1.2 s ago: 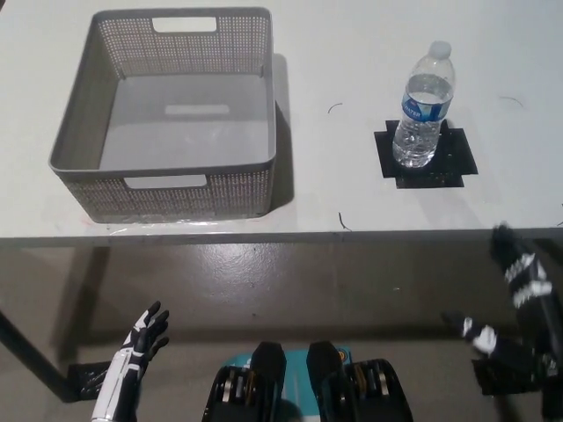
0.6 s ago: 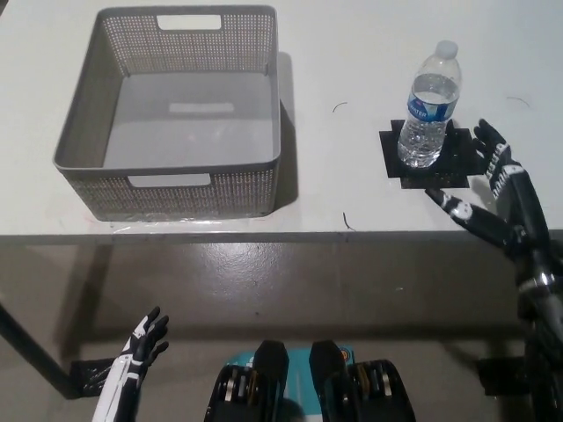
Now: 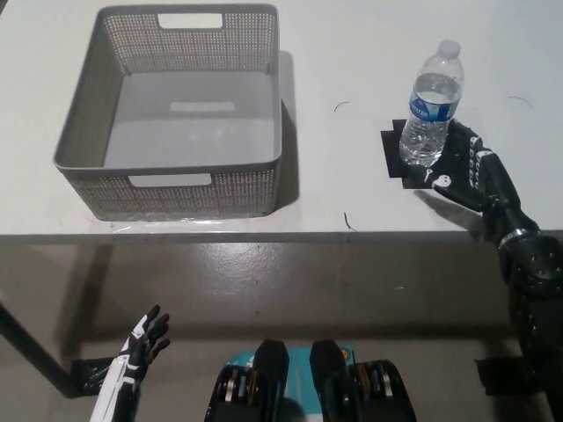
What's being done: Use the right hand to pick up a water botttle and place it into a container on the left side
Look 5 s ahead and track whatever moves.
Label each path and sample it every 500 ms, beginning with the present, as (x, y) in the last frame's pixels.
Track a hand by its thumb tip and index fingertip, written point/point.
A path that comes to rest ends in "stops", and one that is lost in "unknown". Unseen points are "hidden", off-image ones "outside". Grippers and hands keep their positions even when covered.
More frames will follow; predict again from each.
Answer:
clear water bottle with blue label: (431, 107) (420, 104) (398, 105) (343, 55) (269, 44) (194, 85) (229, 82) (218, 121) (218, 125) (216, 126) (210, 128)
left robot hand: (141, 338)/(157, 306) (141, 341)/(160, 308) (141, 346)/(161, 312) (144, 355)/(166, 322) (153, 362)/(175, 330) (164, 368)/(186, 337) (172, 373)/(197, 342) (177, 380)/(203, 348) (179, 384)/(204, 352) (168, 378)/(193, 346) (150, 367)/(173, 336)
right robot hand: (406, 169)/(452, 121) (388, 119)/(442, 96) (371, 83)/(412, 72) (319, 31)/(355, 26) (240, 21)/(273, 12) (160, 54)/(183, 33) (196, 44)/(242, 19) (183, 60)/(249, 10) (227, 75)/(300, 2) (330, 179)/(398, 104) (449, 331)/(510, 272)

